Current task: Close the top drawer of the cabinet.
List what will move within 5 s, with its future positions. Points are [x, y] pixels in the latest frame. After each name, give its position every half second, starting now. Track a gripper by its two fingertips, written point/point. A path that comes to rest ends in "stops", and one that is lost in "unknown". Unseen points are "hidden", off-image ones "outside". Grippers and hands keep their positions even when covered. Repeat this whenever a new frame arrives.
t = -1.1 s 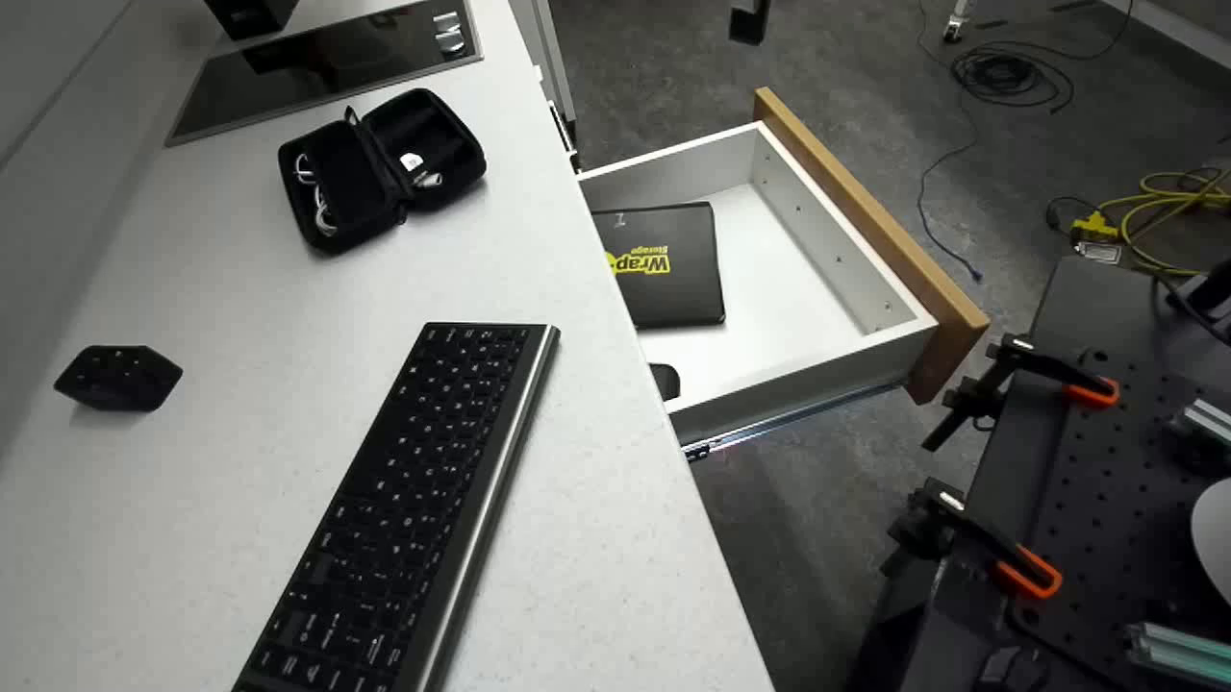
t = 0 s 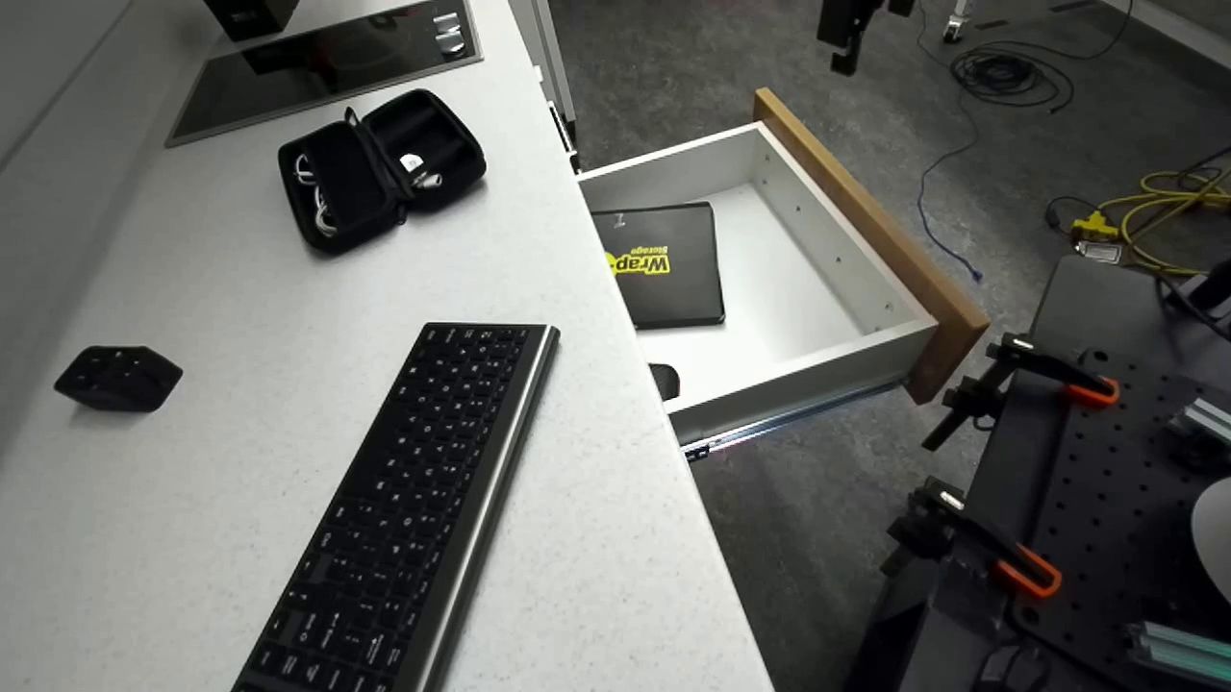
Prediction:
white drawer with wooden front: [762, 279] [762, 279] [762, 279] [762, 279] [759, 280] [757, 280] [704, 294] [645, 312] [631, 316] [602, 325] [567, 334]
black robot gripper: [842, 71]/[900, 13] [869, 115]/[931, 69] [867, 113]/[929, 65] [883, 131]/[945, 88] [864, 153]/[924, 123] [835, 176]/[895, 161] [778, 197]/[837, 186] [726, 217]/[782, 199] [715, 224]/[770, 206] [691, 240]/[748, 227] [662, 258]/[719, 246]

